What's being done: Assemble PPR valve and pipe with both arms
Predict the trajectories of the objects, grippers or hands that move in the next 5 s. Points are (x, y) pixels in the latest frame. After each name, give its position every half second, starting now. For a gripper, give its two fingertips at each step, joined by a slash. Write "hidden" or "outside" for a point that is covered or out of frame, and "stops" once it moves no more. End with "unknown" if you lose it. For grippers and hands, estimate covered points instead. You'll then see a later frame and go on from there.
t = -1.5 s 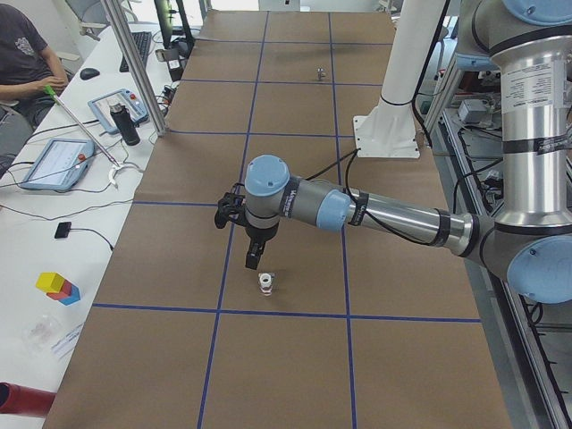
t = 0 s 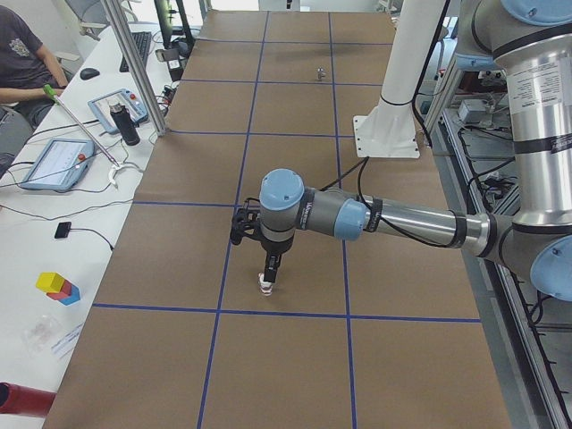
white PPR valve: (266, 283) (266, 283) (266, 283) (266, 283) (266, 283) (266, 283) (266, 283) (272, 249) (281, 202) (289, 155) (288, 127)
robot's left gripper: (271, 278)/(278, 249) (257, 282)/(265, 255) (257, 293)/(265, 266) (256, 296)/(264, 270) (259, 293)/(266, 268) (263, 291)/(269, 268) (265, 287)/(269, 273) (264, 282)/(267, 272) (266, 227)/(267, 217) (290, 153)/(289, 147) (290, 122)/(289, 116)

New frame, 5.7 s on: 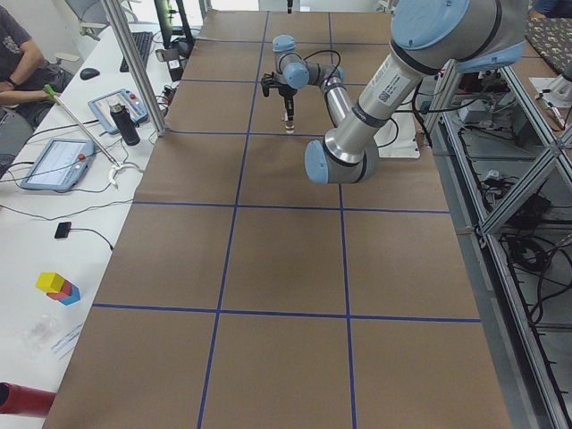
robot's left gripper: (291, 120)/(290, 115) (291, 121)/(291, 116) (293, 123)/(293, 118) (294, 123)/(294, 118) (294, 123)/(294, 118) (296, 123)/(294, 110) (301, 127)/(301, 111) (300, 129)/(299, 113) (299, 131)/(298, 115) stops
robot's right gripper: (290, 13)/(289, 6) (290, 14)/(290, 7) (291, 14)/(290, 7) (291, 15)/(290, 8) (291, 16)/(290, 8) (290, 24)/(289, 17) (293, 46)/(293, 40) (309, 62)/(311, 55) (314, 71)/(316, 63) (317, 72)/(320, 65) (320, 74)/(322, 68)

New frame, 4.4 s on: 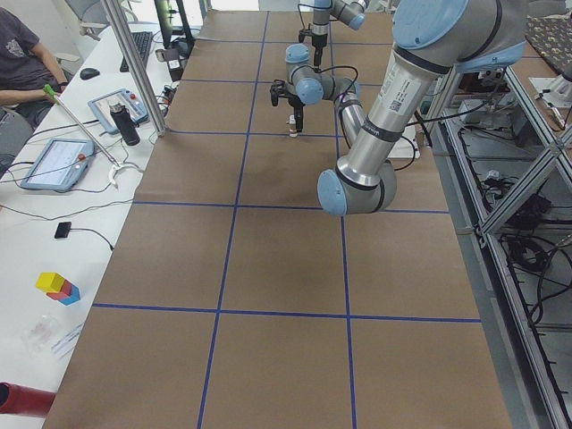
small metal pipe fitting: (321, 73) (321, 73) (321, 73) (321, 73) hidden hidden hidden (289, 100) (290, 103) (291, 106) (292, 108)
robot's left gripper: (299, 132)/(298, 116) (299, 134)/(298, 118) (299, 135)/(298, 119) (299, 135)/(299, 120) (300, 137)/(299, 121) (299, 148)/(300, 132) (292, 177)/(296, 160) (289, 196)/(295, 178) stops
robot's right gripper: (316, 72)/(319, 65) (320, 74)/(322, 67) (320, 74)/(322, 69) (320, 73)/(321, 71) (316, 70)/(317, 68) (301, 77)/(303, 74) (290, 87)/(294, 85) (286, 98)/(291, 96) (289, 106)/(294, 104) stops

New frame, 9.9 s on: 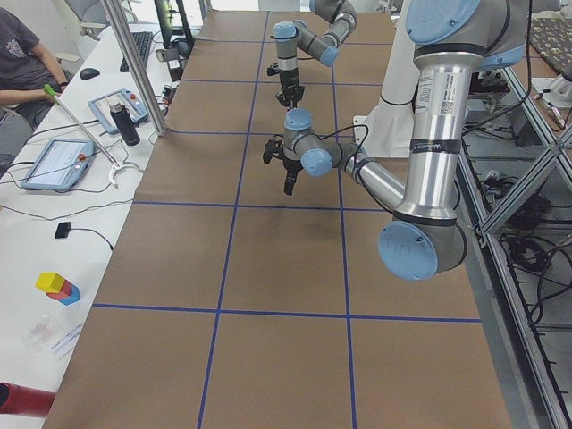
robot's left gripper: (289, 194)/(295, 176) (289, 194)/(295, 176) (289, 194)/(295, 175) (289, 192)/(295, 173) (280, 204)/(288, 184) (268, 232)/(279, 211) (263, 259)/(276, 234) (264, 289)/(275, 260) (269, 302)/(278, 272) (272, 305)/(278, 274) (273, 305)/(277, 273)
robot's right gripper: (290, 113)/(294, 111) (288, 114)/(296, 110) (285, 112)/(300, 105) (285, 96)/(300, 90) (279, 75)/(291, 69) (279, 54)/(285, 46) (286, 27)/(288, 19) (293, 14)/(292, 7) (295, 12)/(294, 6) (292, 12)/(291, 6) (289, 12)/(287, 5)

